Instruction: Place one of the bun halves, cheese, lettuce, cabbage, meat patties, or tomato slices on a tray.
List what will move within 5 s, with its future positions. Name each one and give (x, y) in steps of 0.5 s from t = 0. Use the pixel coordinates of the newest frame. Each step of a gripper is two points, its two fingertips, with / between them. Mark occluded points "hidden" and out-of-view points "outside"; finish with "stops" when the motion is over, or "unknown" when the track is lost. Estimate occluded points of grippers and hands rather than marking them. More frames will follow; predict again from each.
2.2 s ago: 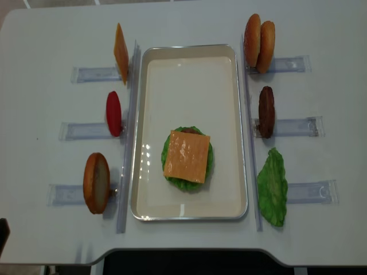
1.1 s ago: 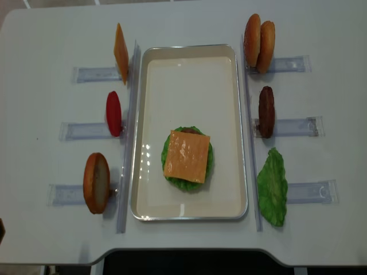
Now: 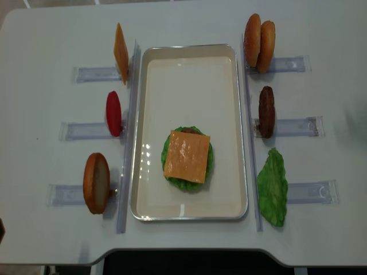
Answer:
right black gripper: outside outside outside outside outside (248, 7)/(276, 7) (245, 16)/(271, 15) (241, 25)/(267, 24) (240, 29)/(265, 28) (240, 30)/(264, 29) (242, 31)/(261, 30)

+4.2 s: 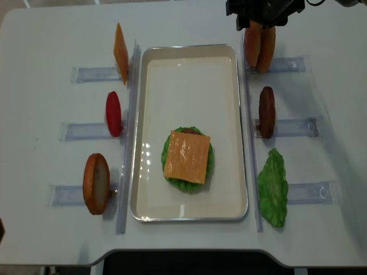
sesame top bun half: (252, 40) (252, 40) (251, 40) (250, 40) (250, 38) (252, 31) (252, 31) (249, 40) (234, 55) (205, 105) (184, 134)
right black gripper: (240, 29)/(265, 28) (241, 31)/(262, 30) (243, 32)/(260, 31) (244, 33)/(258, 33) (244, 31)/(258, 30) (246, 22)/(260, 21) (246, 20)/(261, 19) (244, 27)/(260, 29) (231, 39)/(249, 41) (203, 91)/(219, 93) (182, 121)/(197, 124)

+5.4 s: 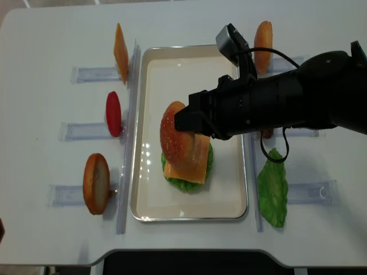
sesame top bun half: (177, 135) (181, 131) (183, 129) (183, 129) (183, 131) (181, 135) (180, 139) (181, 139) (182, 139) (185, 139) (188, 139)
right black gripper: (175, 122)/(190, 125) (180, 119)/(194, 122) (182, 117)/(196, 120) (182, 117)/(196, 120) (181, 118)/(195, 122) (179, 122)/(193, 126) (179, 126)/(192, 130) (179, 126)/(192, 131) (180, 127)/(193, 131) (180, 128)/(193, 133) (181, 130)/(193, 135)

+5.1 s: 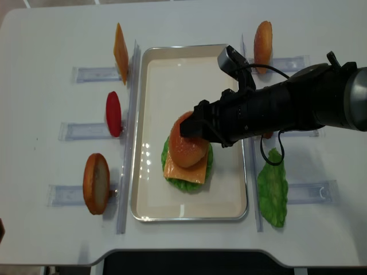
sesame top bun half: (189, 139) (191, 142) (193, 144) (194, 147) stops
right black gripper: (181, 131)/(193, 135) (184, 136)/(195, 140) (188, 139)/(197, 143) (192, 146)/(201, 149) (196, 143)/(209, 146) (216, 105)/(231, 113) (267, 59)/(282, 73) (327, 37)/(339, 54) (353, 60)/(360, 80) (356, 91)/(364, 111) outside

